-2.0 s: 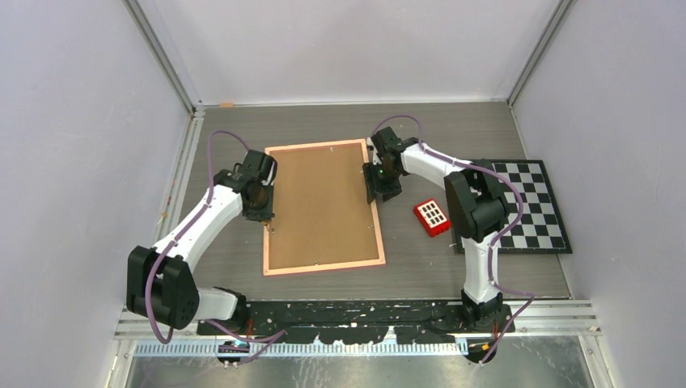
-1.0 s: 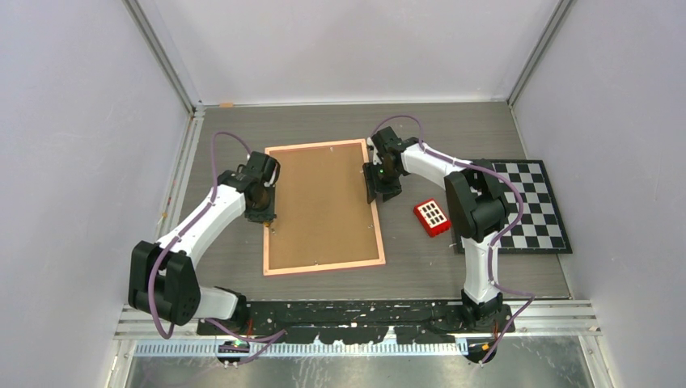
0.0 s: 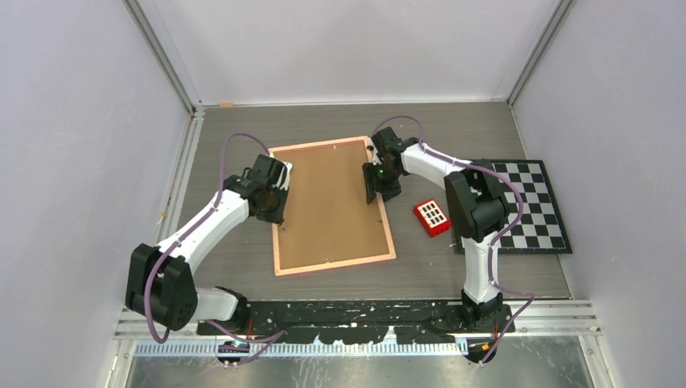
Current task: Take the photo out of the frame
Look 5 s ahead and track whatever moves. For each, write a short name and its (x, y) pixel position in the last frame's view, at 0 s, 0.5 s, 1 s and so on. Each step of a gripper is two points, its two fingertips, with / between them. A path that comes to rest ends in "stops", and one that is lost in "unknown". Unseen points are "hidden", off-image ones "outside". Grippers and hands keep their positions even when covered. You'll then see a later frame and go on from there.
small orange-handled screwdriver: (279, 223) (294, 227) (275, 198) (256, 177) (257, 175) (258, 179) (260, 183) (260, 181) (258, 182) (270, 183) (280, 185)
robot's left gripper: (277, 220)/(281, 221) (293, 225)/(297, 226) (274, 195)/(278, 195) (255, 174)/(259, 175) (257, 170)/(260, 172) (258, 174)/(261, 177) (261, 180)/(264, 182) (261, 180)/(264, 181) (259, 183)/(263, 182) (271, 183)/(274, 180) (276, 174)/(280, 173)
robot's right gripper: (368, 203)/(382, 201) (370, 202)/(383, 201) (379, 201)/(383, 200) (370, 190)/(373, 188) stops

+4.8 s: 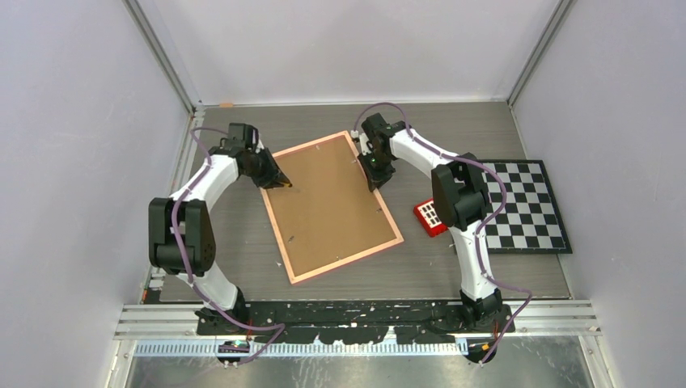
small orange-handled screwdriver: (284, 184) (274, 186) (268, 185) stops
robot's left gripper: (284, 184)/(287, 181) (270, 179)/(273, 180) (267, 182)/(270, 184) (265, 176)/(268, 179) (267, 176)/(270, 178) (272, 176)/(274, 178) (272, 178)/(274, 180) (269, 175)/(271, 178) (267, 170)/(269, 173) (269, 180)/(270, 183) (266, 176)/(268, 178)

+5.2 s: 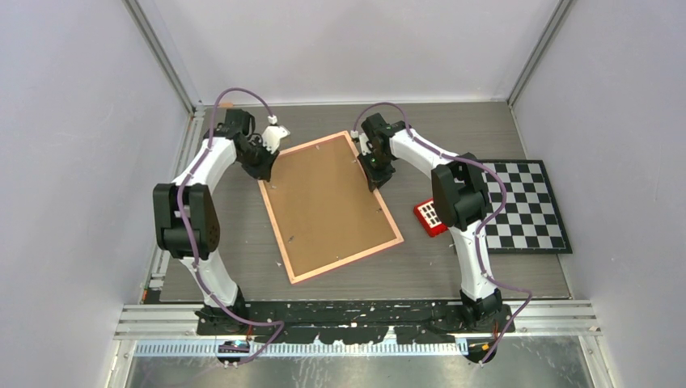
wooden picture frame: (325, 204) (323, 204) (323, 210) (328, 216) (334, 226) (323, 218) (319, 214) stops
small orange-handled screwdriver: (266, 180) (265, 172) (265, 168) (265, 169) (268, 177) (261, 183) (256, 185) stops
robot's left gripper: (266, 174)/(269, 177) (266, 173)/(270, 175) (262, 156)/(266, 157) (264, 162)/(267, 163) (267, 170)/(270, 172) (262, 178)/(265, 180) (257, 177)/(259, 180) (256, 180)/(259, 183) (255, 179)/(257, 182) (254, 178)/(256, 181) (255, 184)/(256, 187)
robot's right gripper: (372, 191)/(376, 189) (371, 191)/(375, 189) (363, 197)/(366, 195) (364, 183)/(366, 179) (357, 185)/(358, 181) (327, 169)/(330, 155) (340, 169)/(354, 157) (375, 197)/(395, 196) (380, 203)/(396, 203) (389, 203)/(391, 203) (388, 203)/(392, 203)

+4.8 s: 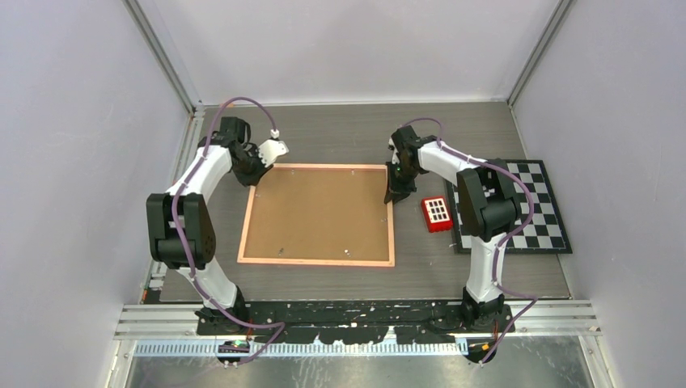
wooden picture frame: (318, 214) (318, 214) (318, 214) (318, 214) (321, 207) (326, 200) (328, 197) (328, 197) (326, 196) (322, 194) (317, 191)
small orange-handled screwdriver: (253, 184) (253, 190) (256, 191) (272, 193) (276, 189) (271, 186) (269, 182) (267, 179) (264, 181) (260, 181) (258, 180)
robot's left gripper: (255, 180)/(257, 183) (255, 186)/(257, 189) (255, 186)/(259, 188) (273, 187)/(277, 188) (276, 184)/(279, 185) (267, 180)/(270, 181) (266, 178)/(269, 179) (264, 173)/(268, 174) (263, 176)/(267, 177) (256, 177)/(260, 177) (255, 175)/(259, 176)
robot's right gripper: (388, 203)/(391, 203) (388, 203)/(392, 203) (388, 202)/(392, 203) (388, 202)/(392, 203) (387, 191)/(391, 190) (375, 156)/(378, 154) (369, 149)/(394, 138) (387, 192)/(414, 196) (387, 210)/(411, 217) (384, 184)/(402, 187) (388, 182)/(397, 182)

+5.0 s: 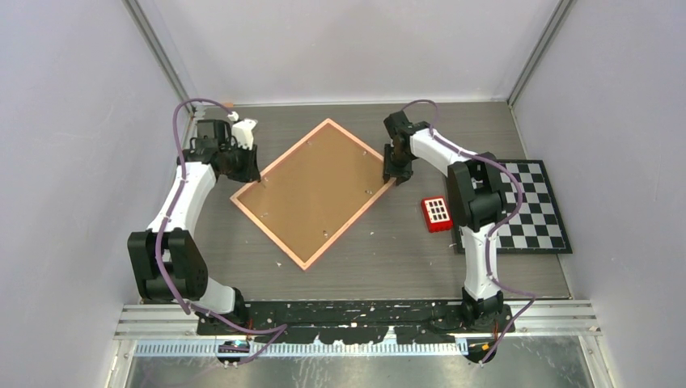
wooden picture frame: (316, 191) (338, 198) (338, 198) (338, 198) (335, 196) stops
small orange-handled screwdriver: (258, 180) (254, 186) (271, 203) (279, 210) (277, 210) (276, 209) (278, 205) stops
robot's left gripper: (255, 175)/(259, 176) (254, 178)/(258, 180) (278, 198)/(280, 201) (282, 204)/(284, 207) (281, 209)/(282, 213) (280, 204)/(281, 208) (283, 198)/(284, 202) stops
robot's right gripper: (387, 183)/(397, 184) (394, 158)/(398, 159) (382, 174)/(401, 177) (380, 199)/(394, 201) (385, 195)/(387, 196) stops

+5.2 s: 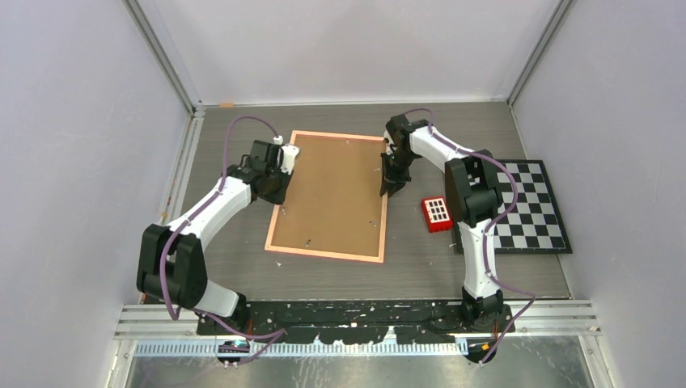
small orange-handled screwdriver: (280, 204) (283, 204) (290, 206) (287, 204) (283, 203) (284, 206) (280, 191) (273, 171) stops
robot's left gripper: (279, 197)/(283, 198) (278, 197)/(282, 198) (293, 199)/(296, 201) (292, 200)/(295, 201) (282, 195)/(286, 197) (284, 201)/(287, 203) (278, 185)/(282, 187) (272, 165)/(276, 166) (273, 160)/(276, 162) (276, 163)/(280, 165) (277, 166)/(281, 168)

